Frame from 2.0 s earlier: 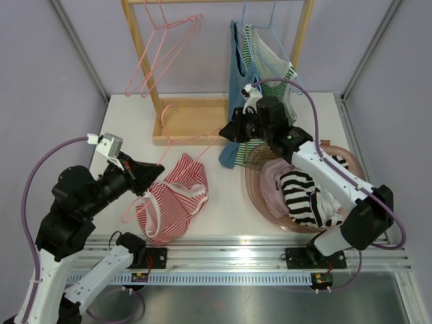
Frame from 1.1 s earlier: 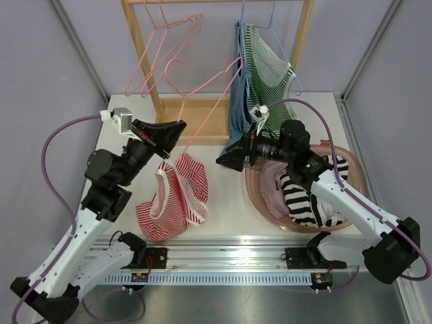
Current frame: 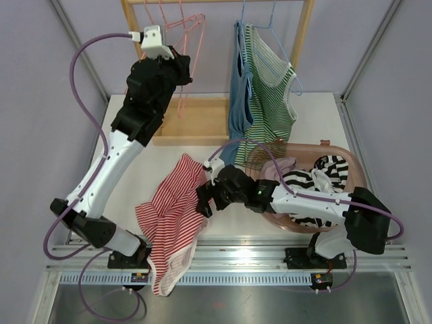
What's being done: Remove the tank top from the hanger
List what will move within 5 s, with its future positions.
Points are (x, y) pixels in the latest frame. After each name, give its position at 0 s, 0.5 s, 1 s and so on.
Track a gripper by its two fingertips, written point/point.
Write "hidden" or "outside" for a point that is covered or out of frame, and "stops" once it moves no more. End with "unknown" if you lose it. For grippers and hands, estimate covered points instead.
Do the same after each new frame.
red-and-white striped tank top: (173, 219) (173, 219) (173, 219) (179, 218) (188, 213) (232, 169) (293, 166) (292, 180) stops
pink wire hanger: (189, 59) (191, 47) stops
robot's left gripper: (187, 57)/(187, 57) (190, 45)/(190, 45) (175, 60)/(194, 56) (130, 76)/(159, 71) (113, 116)/(142, 111) (115, 123)/(144, 120) (116, 123)/(145, 120) (128, 115)/(156, 114) (190, 86)/(218, 89) (226, 54)/(255, 58) (232, 46)/(248, 47)
robot's right gripper: (197, 209)/(214, 196) (202, 212)/(218, 199) (194, 214)/(210, 199) (183, 220)/(198, 205) (200, 200)/(200, 200) (247, 154)/(247, 154) (316, 140)/(316, 140) (287, 181)/(289, 181) (295, 156)/(323, 162) (297, 164)/(324, 165) (278, 174)/(301, 172)

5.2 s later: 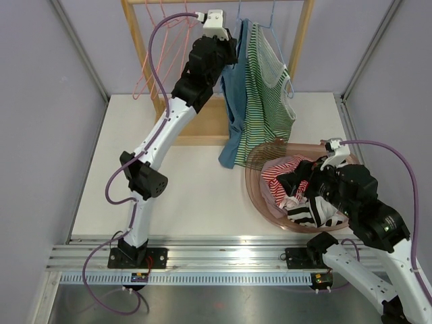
blue tank top: (234, 97) (232, 94) (219, 100) (190, 129) (171, 161) (174, 170) (178, 170) (182, 172) (192, 176) (218, 183) (224, 203)
blue wire hanger: (235, 46) (229, 42) (209, 47) (175, 83) (158, 123) (163, 136) (166, 139) (175, 127) (190, 99) (204, 68) (196, 71)
robot's left gripper: (233, 40)/(235, 40) (232, 37)/(232, 37) (208, 29)/(208, 29) (168, 66)/(168, 66) (152, 122)/(152, 122) (164, 135)/(164, 135) (163, 137)/(164, 138) (166, 141)/(166, 141) (185, 99)/(185, 99) (194, 84)/(194, 84) (189, 75)/(189, 75)
robot's right gripper: (278, 176)/(300, 173) (278, 175)/(300, 172) (278, 175)/(300, 171) (259, 159)/(278, 153) (215, 125)/(229, 119) (193, 117)/(212, 109) (211, 109)/(211, 109) (229, 104)/(229, 104) (215, 119)/(215, 119) (207, 138)/(207, 138) (206, 168)/(221, 159)

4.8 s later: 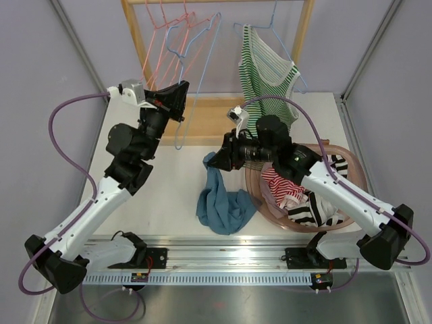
red-and-white striped tank top: (289, 181) (289, 181) (289, 181) (291, 181) (299, 179) (300, 179) (299, 179) (292, 182) (290, 182) (297, 180) (298, 180)
blue tank top: (223, 202) (224, 204) (224, 204) (224, 204) (224, 204) (224, 205) (224, 195) (230, 161) (276, 150) (287, 185) (283, 191)
blue wire hanger: (193, 73) (200, 66) (201, 46) stops
robot's left gripper: (186, 81)/(187, 81) (197, 63)/(198, 63) (198, 36)/(198, 36) (198, 42)/(202, 41) (181, 48)/(206, 44) (166, 65)/(190, 66) (136, 94)/(161, 98) (138, 107)/(164, 111) (144, 108)/(169, 111) (147, 109)/(172, 113) (140, 111)/(165, 116)
robot's right gripper: (208, 163)/(212, 160) (213, 165)/(229, 155) (225, 173)/(241, 163) (224, 178)/(242, 168) (219, 193)/(239, 184) (213, 207)/(232, 196) (215, 203)/(215, 203) (220, 154)/(221, 154) (292, 119)/(294, 119) (283, 179)/(284, 179) (263, 174)/(280, 176)

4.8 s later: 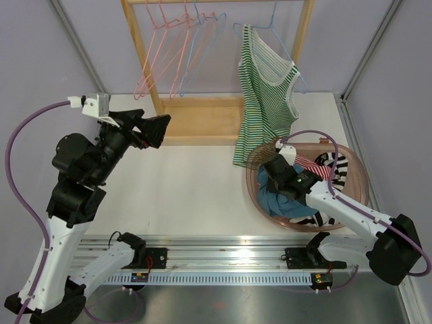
green-and-white striped tank top: (265, 101) (265, 101) (265, 101) (265, 101) (263, 101) (260, 100) (250, 95) (239, 102) (235, 118) (230, 136) (224, 156)
blue wire hanger: (271, 47) (271, 47) (271, 47) (271, 47) (268, 47) (262, 45) (253, 41) (240, 55) (240, 76) (235, 92) (226, 108)
robot's left gripper: (144, 110)/(169, 115) (138, 118)/(163, 122) (130, 141)/(156, 144) (134, 153)/(159, 155) (135, 157)/(161, 159) (139, 159)/(164, 161) (139, 161)/(164, 163) (137, 159)/(162, 160) (137, 141)/(162, 144) (140, 99)/(165, 108) (156, 98)/(181, 110)
robot's right gripper: (270, 184)/(274, 184) (267, 141)/(294, 144) (280, 84)/(311, 84) (278, 52)/(303, 47) (272, 53)/(277, 51) (268, 48)/(268, 48) (257, 41)/(257, 41) (246, 57)/(246, 57) (244, 87)/(244, 87) (258, 109)/(258, 109) (238, 115)/(238, 115)

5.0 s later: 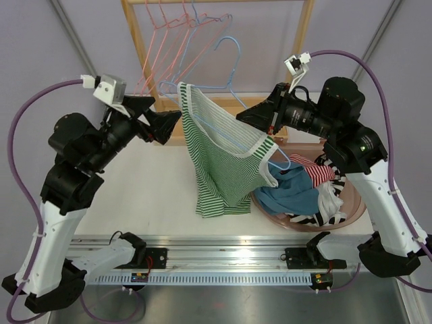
green-and-white striped tank top: (224, 157) (219, 158) (212, 160) (202, 167) (207, 169) (221, 185) (209, 192) (206, 197) (201, 198) stops
blue wire hanger: (226, 108) (225, 119) (225, 131) (226, 143) (228, 137) (219, 102) (248, 74) (249, 66) (240, 47) stops
robot's left gripper: (156, 98)/(181, 110) (176, 104)/(183, 106) (156, 103)/(156, 103) (146, 111)/(147, 111) (156, 113)/(156, 113) (193, 136)/(193, 136) (182, 153)/(183, 153) (163, 157)/(175, 157) (148, 159)/(173, 160) (151, 162)/(176, 162) (170, 173)/(194, 174)
robot's right gripper: (238, 115)/(238, 115) (234, 118)/(234, 118) (235, 140)/(235, 140) (240, 153)/(240, 153) (248, 147)/(248, 147) (228, 120)/(228, 120) (247, 93)/(247, 93) (249, 75)/(249, 75) (238, 42)/(238, 42) (241, 51)/(241, 51) (230, 64)/(255, 63)

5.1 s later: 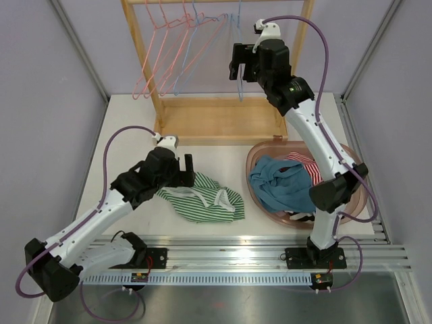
green-and-white striped tank top: (200, 198) (204, 199) (208, 201) (209, 179) (244, 158) (296, 148) (310, 174) (311, 185) stops
robot's left gripper: (170, 174)/(194, 175) (181, 187)/(204, 190) (201, 194)/(202, 194) (200, 178)/(201, 179) (233, 147)/(235, 148) (293, 138)/(295, 140) (308, 169)/(309, 170) (305, 179)/(309, 181) (297, 159)/(317, 171) (228, 143)/(254, 153) (142, 147)/(170, 145)
robot's right gripper: (231, 66)/(257, 64) (253, 106)/(279, 101) (277, 131)/(300, 119) (295, 134)/(320, 126) (321, 133)/(348, 130) (361, 142)/(387, 138) (367, 155)/(393, 147) (332, 161)/(357, 154) (335, 160)/(362, 154) (321, 153)/(351, 151) (306, 156)/(337, 156)

